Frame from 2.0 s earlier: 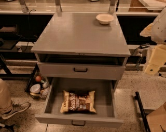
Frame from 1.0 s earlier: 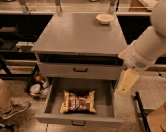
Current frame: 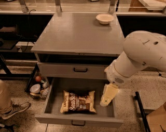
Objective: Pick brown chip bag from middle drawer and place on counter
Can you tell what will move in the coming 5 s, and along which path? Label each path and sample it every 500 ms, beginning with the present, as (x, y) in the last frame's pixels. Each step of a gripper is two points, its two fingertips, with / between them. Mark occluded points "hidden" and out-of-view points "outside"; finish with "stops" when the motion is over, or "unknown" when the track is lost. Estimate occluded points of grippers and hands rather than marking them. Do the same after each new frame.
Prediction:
brown chip bag: (79, 102) (79, 102) (79, 102) (79, 102) (79, 102) (79, 102) (79, 102) (79, 102) (78, 102) (77, 103) (82, 100)
robot gripper with yellow fingers: (103, 105)/(105, 72) (98, 110)/(102, 82) (92, 109)/(97, 87) (88, 109)/(93, 90) (87, 110)/(92, 91) (84, 110)/(89, 92) (80, 110)/(85, 92) (77, 111)/(82, 94) (73, 112)/(78, 96) (73, 108)/(77, 98) (80, 104)/(84, 97)

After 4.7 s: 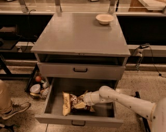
brown chip bag: (77, 103) (85, 99) (91, 95) (97, 93) (103, 90) (113, 77) (120, 65) (115, 48) (109, 32) (102, 29) (97, 29)
robot gripper with yellow fingers: (74, 107)/(78, 99) (83, 103)/(87, 96) (91, 100)/(94, 94) (97, 98)/(101, 90) (103, 96)/(107, 87) (113, 84)/(118, 74) (121, 72)/(127, 61) (115, 54)/(121, 43) (108, 37)/(114, 27) (100, 33)/(106, 24) (95, 32)/(101, 24)

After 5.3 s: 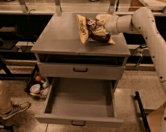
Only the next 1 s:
robot gripper with yellow fingers: (92, 32)/(98, 24) (90, 37)/(96, 21) (95, 42)/(100, 19)

